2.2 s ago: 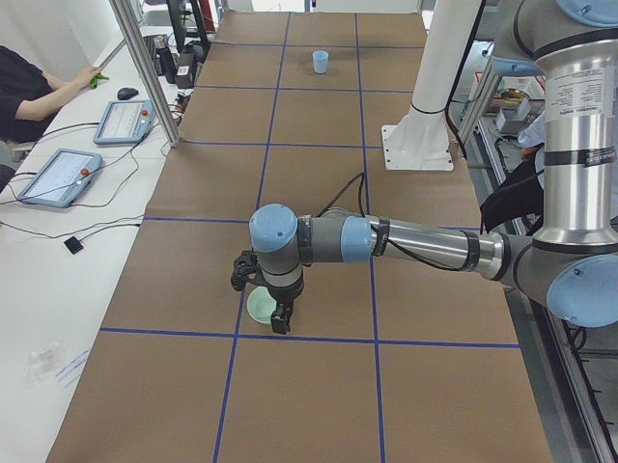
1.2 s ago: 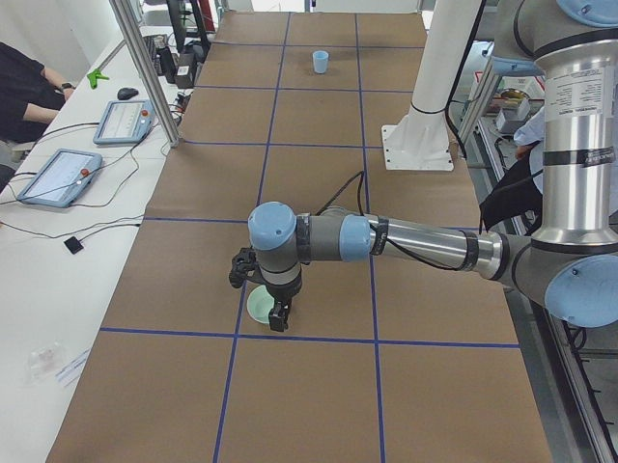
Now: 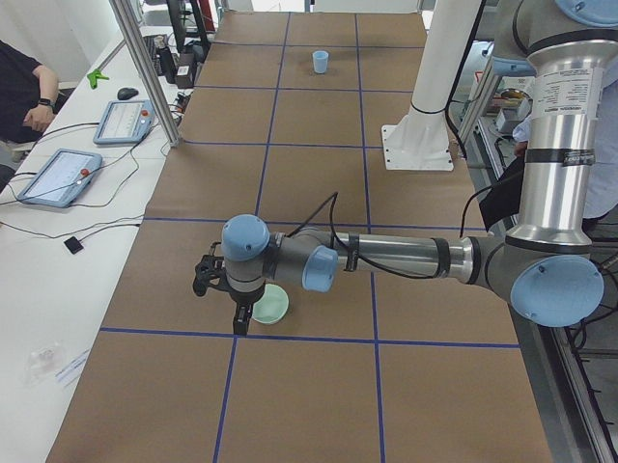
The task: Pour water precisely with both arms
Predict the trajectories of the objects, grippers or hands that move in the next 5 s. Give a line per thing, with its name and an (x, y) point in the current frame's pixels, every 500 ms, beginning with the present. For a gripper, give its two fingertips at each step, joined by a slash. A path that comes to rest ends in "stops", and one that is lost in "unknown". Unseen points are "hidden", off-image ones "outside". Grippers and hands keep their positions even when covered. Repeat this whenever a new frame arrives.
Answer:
pale green bowl: (267, 304) (267, 304) (267, 304) (267, 304) hidden hidden hidden hidden (266, 128) (274, 132) (281, 136)
robot's left gripper: (243, 329)/(252, 295) (246, 336)/(251, 303) (255, 333)/(259, 302) (261, 330)/(266, 301) (265, 324)/(267, 312) (265, 305)/(265, 304) (244, 236)/(244, 235) (252, 160)/(252, 160) (279, 143)/(279, 142) (285, 146)/(285, 146) (285, 148)/(282, 137)

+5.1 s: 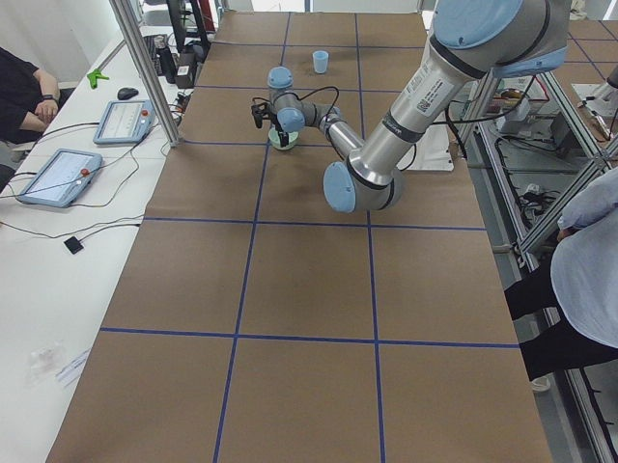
robot's left gripper: (283, 146)/(279, 132) (276, 128)/(271, 110) (277, 131)/(272, 113) (278, 137)/(272, 119) (278, 138)/(273, 120) stops
robot's right gripper: outside outside (318, 18)/(322, 6) (327, 35)/(333, 24) (329, 47)/(335, 36) (327, 57)/(332, 48) (328, 61)/(332, 51) (328, 65)/(331, 55) (327, 68)/(330, 57) stops

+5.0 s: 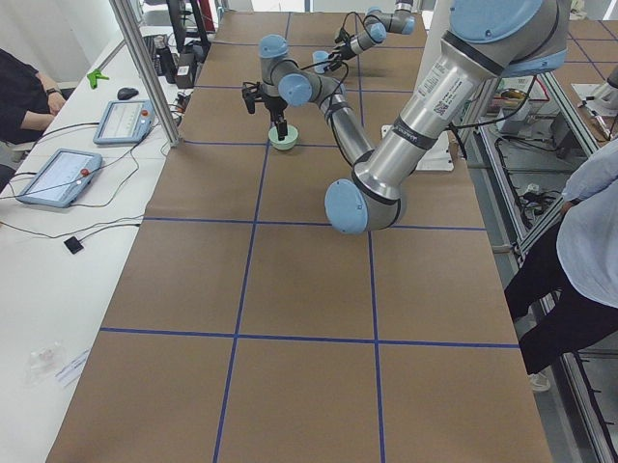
light blue cup: (321, 62) (321, 62) (321, 62) (321, 62) (321, 62) (321, 62) (321, 62) (317, 58) (310, 52) (301, 47) hidden
robot's right gripper: (325, 70)/(328, 58) (322, 70)/(326, 58) (320, 68)/(324, 56) (320, 69)/(323, 57) (319, 70)/(323, 58) (318, 70)/(322, 58) (318, 69)/(321, 57) (316, 69)/(319, 60) (310, 63)/(312, 55) (301, 55)/(300, 47) (291, 63)/(288, 55)

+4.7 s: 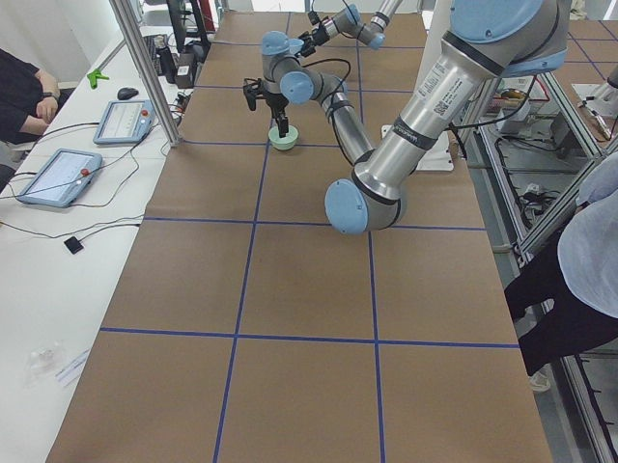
robot's left gripper: (282, 138)/(276, 120) (281, 144)/(277, 125) (276, 157)/(275, 137) (272, 163)/(272, 144) (271, 166)/(271, 147) (270, 169)/(270, 149) (270, 170)/(270, 151) (270, 171)/(270, 151) (270, 171)/(270, 151) (267, 176)/(268, 156) (266, 181)/(268, 162)
robot's right gripper: (295, 57)/(293, 49) (290, 68)/(285, 61) (286, 81)/(279, 74) (285, 95)/(276, 87) (289, 106)/(279, 98) (295, 115)/(285, 107) (300, 118)/(289, 111) (303, 118)/(291, 110) (304, 117)/(291, 110) (301, 121)/(288, 114) (301, 122)/(288, 115)

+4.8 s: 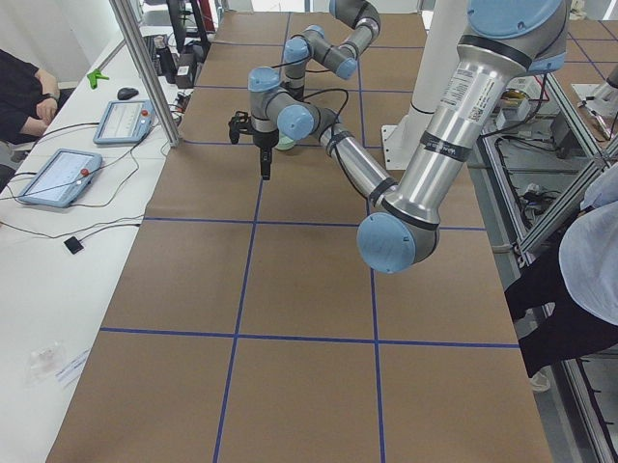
light blue cup: hidden hidden hidden hidden hidden hidden hidden hidden (267, 35) (274, 38) (286, 44)
robot's right gripper: (302, 121)/(289, 114) (301, 121)/(288, 115) (301, 120)/(287, 114) (300, 117)/(286, 112) (299, 117)/(285, 112) (299, 117)/(285, 110) (288, 114)/(278, 105) (269, 86)/(264, 78) (261, 52)/(265, 45) (275, 40)/(279, 31) (291, 54)/(296, 46)

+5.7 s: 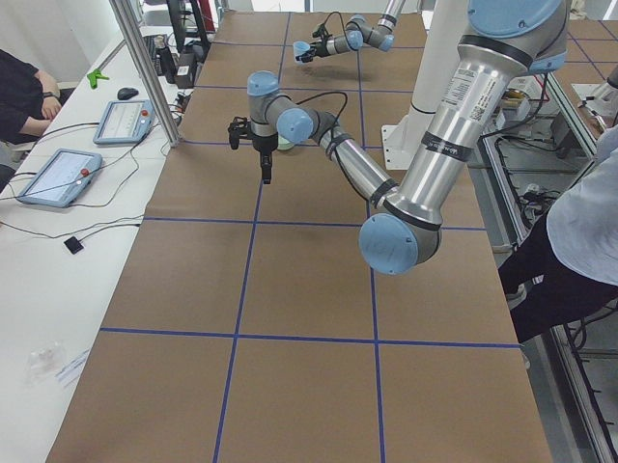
robot's right gripper: (297, 58)/(302, 51) (299, 60)/(303, 52) (300, 60)/(305, 52) (300, 61)/(305, 53) (301, 61)/(305, 53) (301, 62)/(306, 54) (301, 63)/(307, 52) (301, 63)/(307, 52) (304, 60)/(310, 49) (309, 57)/(314, 47) (313, 48)/(317, 37)

